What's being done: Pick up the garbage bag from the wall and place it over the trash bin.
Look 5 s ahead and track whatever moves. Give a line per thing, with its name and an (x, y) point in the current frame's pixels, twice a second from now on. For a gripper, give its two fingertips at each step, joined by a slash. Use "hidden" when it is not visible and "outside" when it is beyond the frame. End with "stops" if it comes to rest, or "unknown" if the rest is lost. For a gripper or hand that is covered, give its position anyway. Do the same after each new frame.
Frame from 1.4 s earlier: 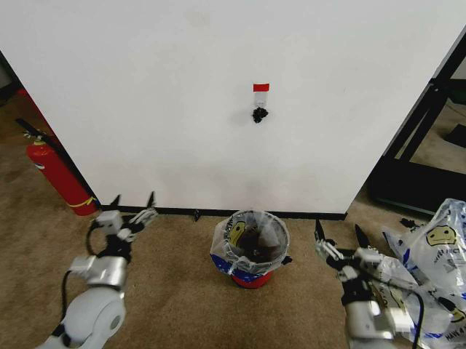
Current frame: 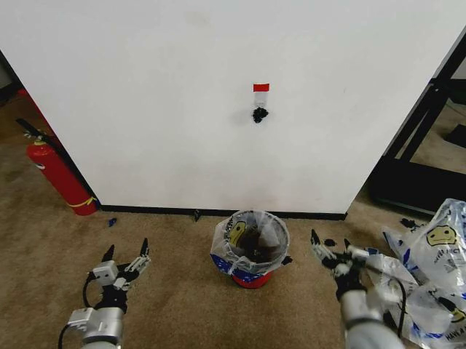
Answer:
red trash bin: (254, 249) (254, 249) (254, 249) (257, 246) (262, 241) (266, 236) (264, 236) (262, 236) (260, 235) (256, 235) (254, 234)
translucent printed garbage bag: (250, 244) (250, 244) (250, 244) (253, 239) (258, 233) (264, 230) (262, 230) (260, 229) (257, 229) stops
robot's left gripper: (113, 247)/(143, 240) (137, 252)/(165, 247) (137, 250)/(165, 244) (144, 254)/(172, 249) (161, 251)/(187, 245) (199, 251)/(218, 236) (219, 254)/(233, 242) (224, 249)/(229, 245) (225, 247)/(225, 247) (223, 256)/(223, 256) (226, 256)/(226, 256)
robot's right gripper: (344, 239)/(316, 231) (307, 228)/(285, 221) (284, 227)/(271, 225) (283, 228)/(281, 228) (290, 227)/(290, 227) (300, 229)/(300, 229) (297, 230)/(297, 229) (294, 230)/(294, 230) (293, 231)/(293, 231) (290, 230)/(290, 230) (286, 231)/(286, 230)

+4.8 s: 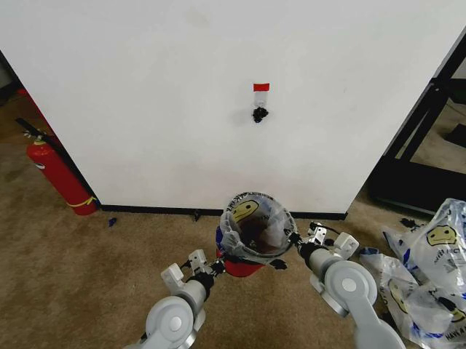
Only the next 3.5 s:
red trash bin: (254, 234) (254, 234) (254, 234) (248, 238) (233, 248) (229, 249) stops
translucent printed garbage bag: (256, 228) (256, 228) (256, 228) (250, 231) (234, 242) (229, 243) (227, 242) (224, 241)
robot's left gripper: (226, 256)/(226, 256) (227, 257)/(227, 257) (215, 261)/(227, 256) (175, 243)/(196, 230) (169, 230)/(191, 219) (171, 229)/(194, 218) (172, 229)/(196, 218) (143, 210)/(173, 205)
robot's right gripper: (287, 230)/(287, 230) (287, 231)/(287, 231) (289, 231)/(289, 231) (280, 234)/(280, 234) (261, 241)/(261, 241) (267, 242)/(259, 236) (284, 247)/(266, 235) (337, 231)/(308, 226)

